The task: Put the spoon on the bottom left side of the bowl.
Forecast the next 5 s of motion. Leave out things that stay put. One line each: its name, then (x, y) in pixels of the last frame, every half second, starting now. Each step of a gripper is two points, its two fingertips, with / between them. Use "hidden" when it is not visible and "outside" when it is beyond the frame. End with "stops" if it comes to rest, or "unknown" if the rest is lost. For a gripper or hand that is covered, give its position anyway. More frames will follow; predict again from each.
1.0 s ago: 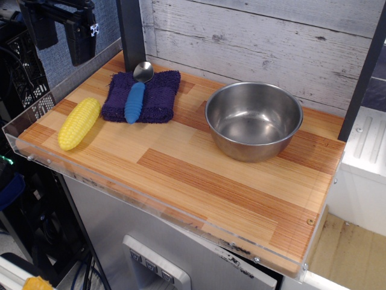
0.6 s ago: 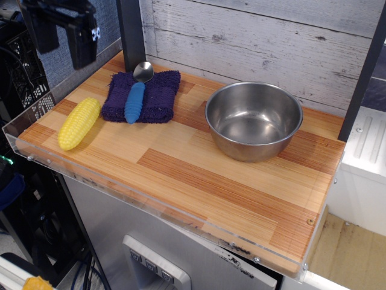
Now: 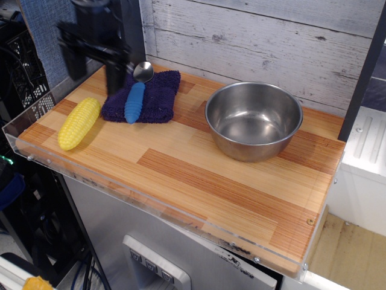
spoon with blue handle: (138, 92) (138, 89) (138, 86) (137, 86) (134, 71) (154, 95) (165, 126) (158, 129) (168, 143) (170, 145) (166, 144)
black robot gripper: (78, 77)/(115, 92) (106, 92)/(140, 106) (119, 94)/(145, 105) (122, 97)/(141, 103) (119, 82)/(138, 88) (130, 109)/(149, 118) (139, 138)/(156, 147) (132, 139)/(149, 150) (144, 152)/(160, 163) (140, 147)/(160, 158) (113, 101)/(148, 119)

